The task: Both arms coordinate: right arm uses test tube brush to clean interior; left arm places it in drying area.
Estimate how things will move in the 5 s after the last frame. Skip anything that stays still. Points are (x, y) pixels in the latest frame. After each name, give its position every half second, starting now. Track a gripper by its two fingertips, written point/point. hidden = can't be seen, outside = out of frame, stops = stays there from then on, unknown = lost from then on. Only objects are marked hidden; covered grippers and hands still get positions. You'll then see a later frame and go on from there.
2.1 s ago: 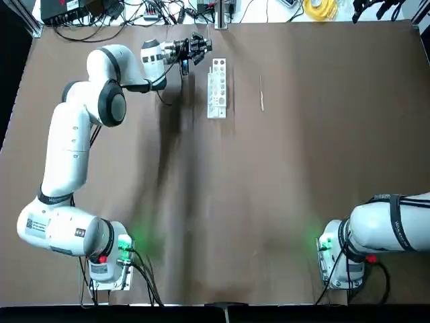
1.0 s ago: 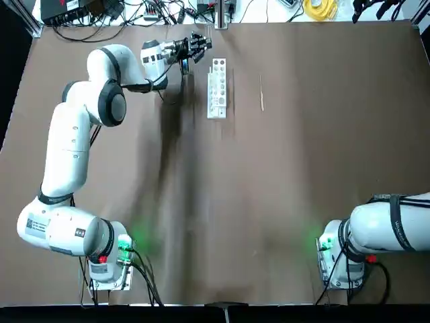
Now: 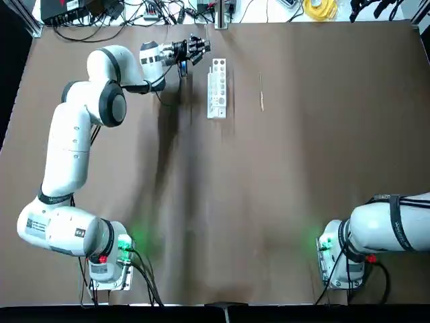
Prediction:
thin wire test tube brush: (208, 44) (209, 47) (210, 49) (210, 51) (210, 52) stops
left gripper: (209, 44)/(210, 48) (210, 46)/(210, 51) (210, 49)/(211, 53) (211, 51)/(211, 55) (210, 52)/(211, 56) (211, 52)/(211, 56) (212, 52)/(212, 57) stops

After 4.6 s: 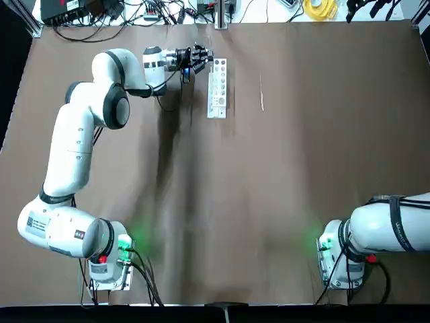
left gripper: (212, 54)/(212, 59) (213, 55)/(213, 59) (213, 56)/(213, 60) (213, 56)/(213, 60) (213, 56)/(213, 60) (213, 58)/(213, 62) (212, 56)/(212, 65) (210, 52)/(210, 67) (209, 48)/(209, 69) (189, 25)/(183, 48) (160, 30)/(145, 48)

